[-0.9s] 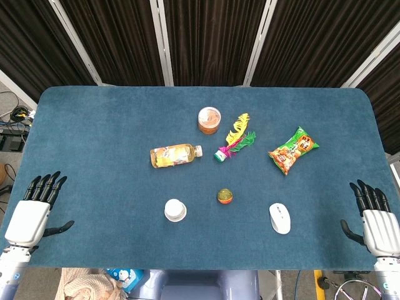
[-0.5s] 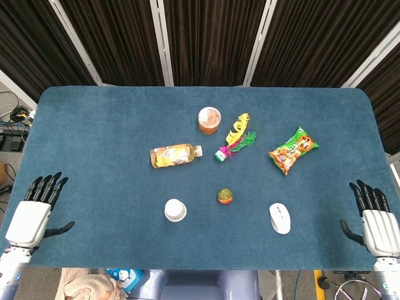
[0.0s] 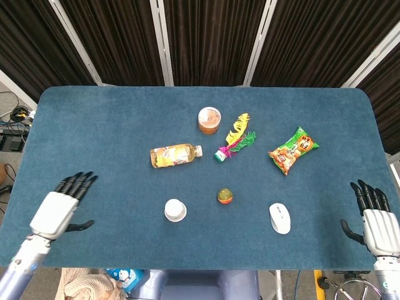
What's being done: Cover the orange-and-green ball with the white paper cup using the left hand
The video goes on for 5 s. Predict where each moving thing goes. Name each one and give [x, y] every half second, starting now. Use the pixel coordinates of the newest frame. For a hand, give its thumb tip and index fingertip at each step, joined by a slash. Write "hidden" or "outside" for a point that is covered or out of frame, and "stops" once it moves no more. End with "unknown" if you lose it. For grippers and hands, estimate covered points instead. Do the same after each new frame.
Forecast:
white paper cup: [175, 210] [175, 210] [175, 210] [175, 210] [176, 209] [192, 197] [215, 190] [230, 191] [229, 195] [223, 196] [223, 196]
left robot hand: [93, 222]/[97, 177] [136, 217]/[149, 180] [158, 221]/[173, 187] [168, 219]/[182, 189] [172, 216]/[183, 191] [191, 205]/[201, 179] [214, 198]/[225, 171] [230, 200]/[241, 173] [226, 206]/[238, 176] [193, 212]/[203, 176] [139, 217]/[141, 177]
right robot hand: [342, 220]/[351, 183] [344, 220]/[353, 182] [344, 219]/[354, 182] [344, 219]/[354, 182] [344, 219]/[354, 182] [344, 218]/[355, 181] [345, 218]/[356, 181] stops

